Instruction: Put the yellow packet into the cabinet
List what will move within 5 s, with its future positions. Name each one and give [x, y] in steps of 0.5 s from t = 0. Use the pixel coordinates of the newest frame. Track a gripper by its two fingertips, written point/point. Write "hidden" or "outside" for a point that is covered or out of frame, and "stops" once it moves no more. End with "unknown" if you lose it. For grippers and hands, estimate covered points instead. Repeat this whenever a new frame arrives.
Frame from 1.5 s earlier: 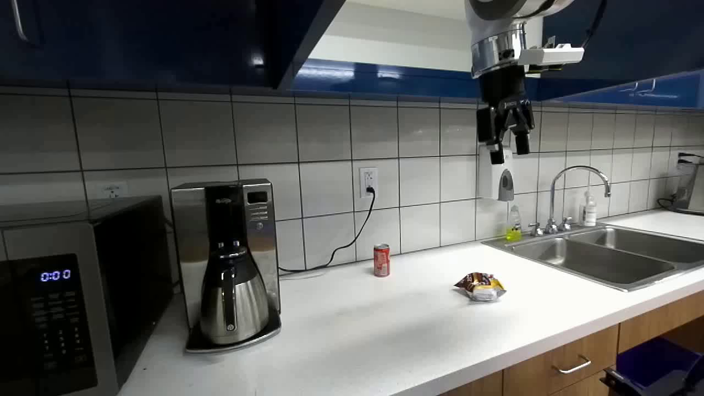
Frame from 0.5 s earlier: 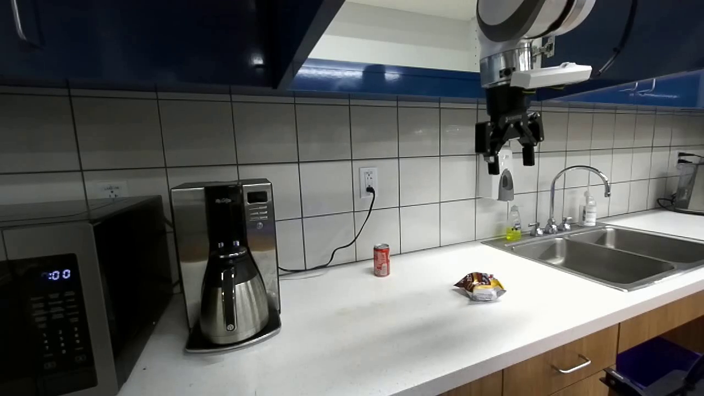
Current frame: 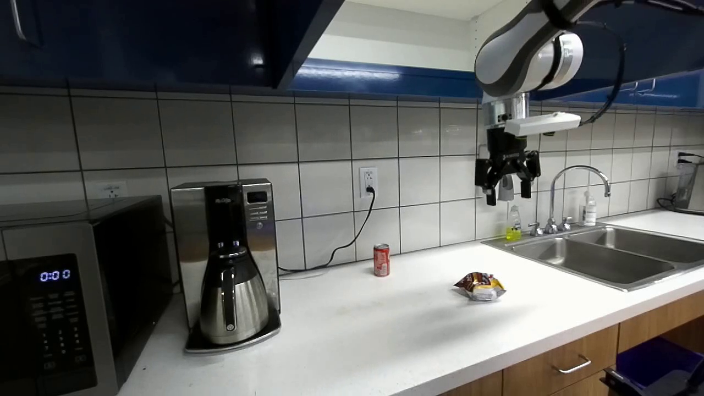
gripper: [524, 197]/[494, 205] [512, 226]/[484, 234] [501, 240]/[474, 248] [496, 251]/[469, 258] [495, 259]/[468, 266] [497, 266]/[471, 274] [498, 270]/[472, 277] [498, 272]/[472, 280] [494, 275]/[474, 281] [486, 280]/[482, 282] [484, 281]/[484, 281]

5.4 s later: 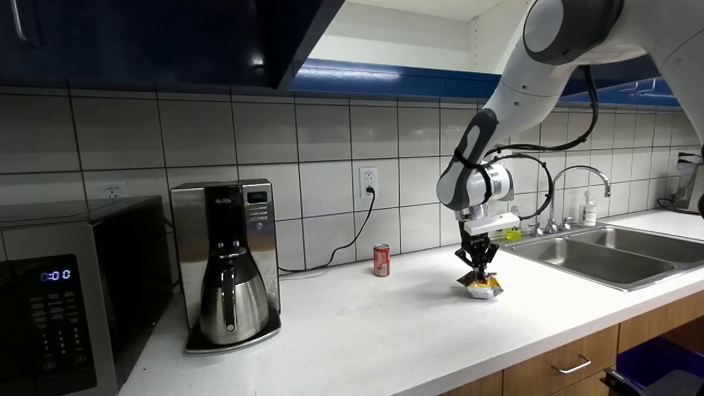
yellow snack packet: [481, 286] [471, 269] [467, 256] [473, 251] [489, 246] [483, 198] [466, 135] [445, 84] [428, 36] [415, 19] [404, 32]
gripper: [482, 278]/[482, 279] [473, 264]/[472, 264] [465, 249]/[465, 249] [473, 245]/[473, 245] [490, 239]/[490, 239] [486, 193]/[485, 193] [468, 128]/[468, 129] [449, 74]/[449, 74] [431, 25]/[431, 25] [419, 7]/[419, 7] [408, 25]/[408, 25]

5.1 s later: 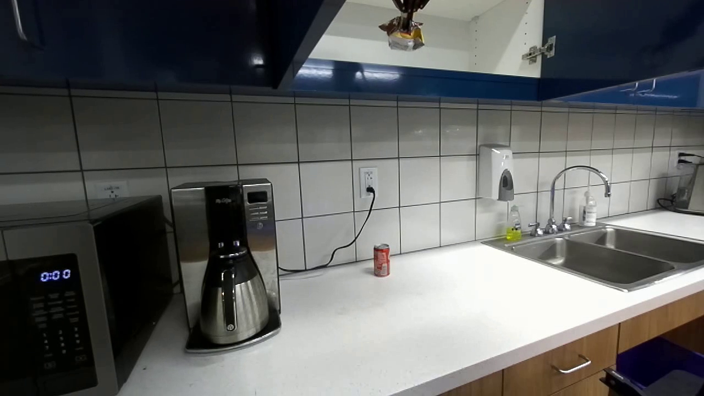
yellow snack packet: [403, 34] [396, 44] [393, 56] stops
gripper: [407, 27]/[406, 27] [401, 38]/[400, 38] [397, 53]/[396, 53] [403, 53]/[389, 55] [411, 38]/[384, 42] [416, 20]/[388, 24] [430, 3]/[400, 5] [464, 14]/[430, 17] [496, 56]/[461, 63] [515, 103]/[482, 113] [534, 132]/[504, 144]

